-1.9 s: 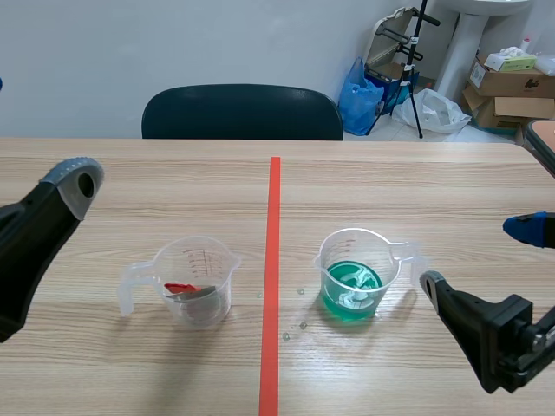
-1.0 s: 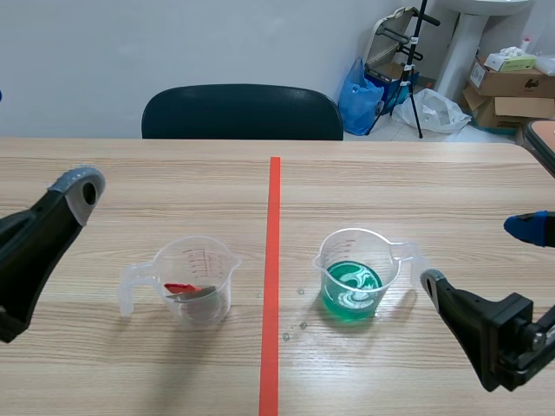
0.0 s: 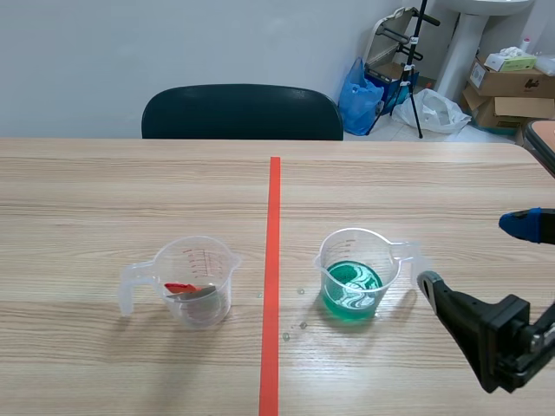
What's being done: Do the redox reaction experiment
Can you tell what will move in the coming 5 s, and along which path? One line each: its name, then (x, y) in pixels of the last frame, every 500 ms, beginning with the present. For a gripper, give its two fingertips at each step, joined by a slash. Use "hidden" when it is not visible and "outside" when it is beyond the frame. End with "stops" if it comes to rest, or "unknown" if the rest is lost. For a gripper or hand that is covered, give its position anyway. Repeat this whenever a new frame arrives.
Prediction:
metal strip with red taped handle: (190, 296) (190, 296) (190, 296) (192, 292) (198, 276) (200, 256) (183, 214) (159, 162) (150, 136) stops
robot's right gripper: (434, 272)/(510, 221) (336, 261)/(387, 175) (227, 305)/(260, 211) (186, 289)/(214, 209) (202, 241)/(207, 229) (202, 229)/(203, 227) (179, 150)/(180, 148) (147, 70)/(149, 68) (136, 41)/(138, 39) stops

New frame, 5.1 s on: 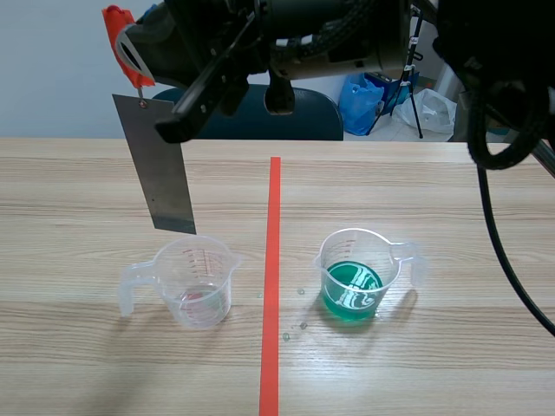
metal strip with red taped handle: (151, 136) (151, 136) (151, 136) (151, 136) (152, 136) (158, 138) (163, 140) (235, 136) (350, 128) (366, 150) (379, 167)
robot's right gripper: (135, 40)/(137, 38) (135, 40)/(137, 38) (135, 40)/(137, 38) (135, 40)/(137, 38) (135, 40)/(137, 38) (135, 40)/(137, 38) (135, 41)/(137, 39) (229, 31)/(231, 29) (367, 44)/(369, 42) (405, 85)/(406, 84) (404, 89)/(406, 87)

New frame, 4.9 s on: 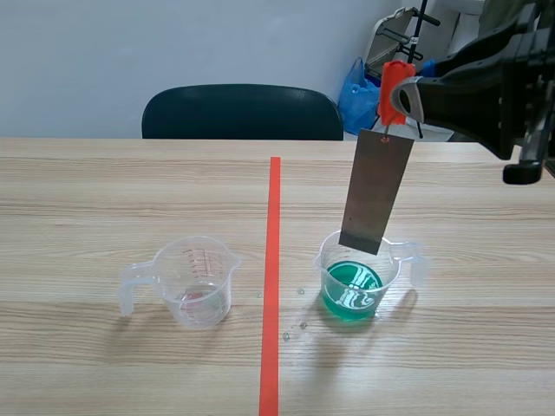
robot's left gripper: outside outside outside outside outside outside outside outside outside outside (104, 203)/(104, 203)

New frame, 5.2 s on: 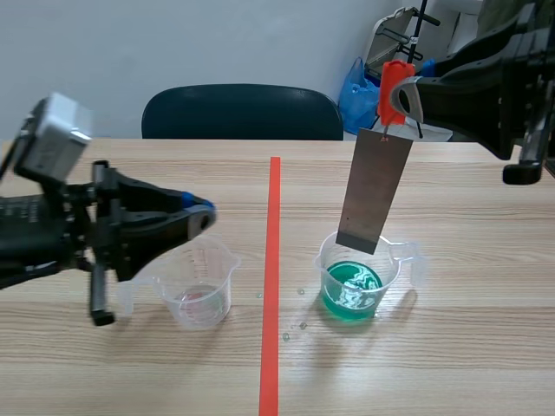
robot's left gripper: (198, 202)/(198, 202) (283, 211)/(283, 211) (288, 211)/(288, 211) (124, 208)/(124, 208) outside outside outside outside outside outside outside

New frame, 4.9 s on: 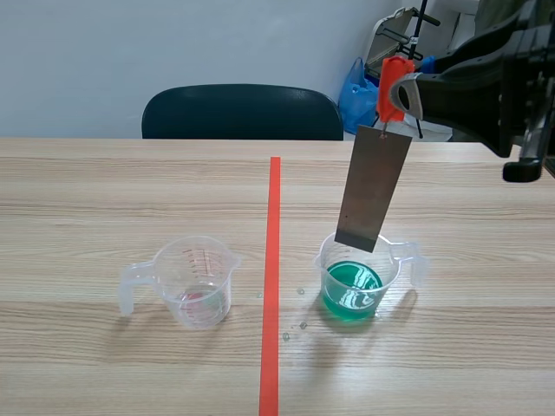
metal strip with red taped handle: (376, 164) (376, 164) (375, 162) (375, 161) (375, 161) (372, 169) (375, 178) (377, 202) (370, 228) (369, 233) (369, 233)
robot's right gripper: (403, 85)/(405, 83) (403, 84)/(404, 83) (403, 82)/(404, 81) (403, 82)/(404, 81) (403, 82)/(404, 81) (403, 86)/(405, 84) (395, 104)/(396, 102) (399, 139)/(400, 138) (383, 185)/(384, 184) stops

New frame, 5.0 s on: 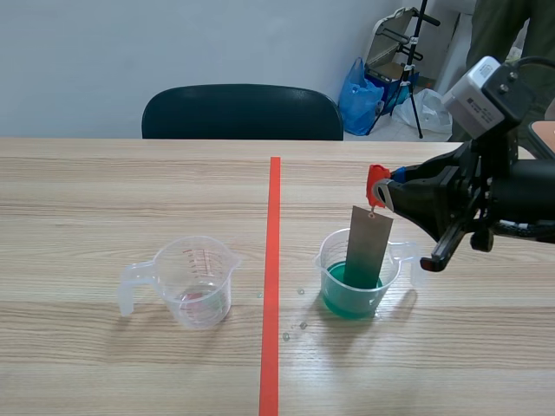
metal strip with red taped handle: (369, 233) (369, 233) (369, 233) (369, 233) (369, 233) (369, 233) (369, 233) (369, 233) (369, 233) (369, 233) (356, 229)
robot's right gripper: (383, 186)/(384, 184) (383, 186)/(384, 184) (383, 186)/(384, 184) (383, 186)/(384, 184) (383, 186)/(384, 184) (383, 186)/(384, 184) (383, 186)/(384, 184) (383, 186)/(384, 184) (383, 186)/(384, 184) (383, 186)/(384, 184) (370, 177)/(372, 176)

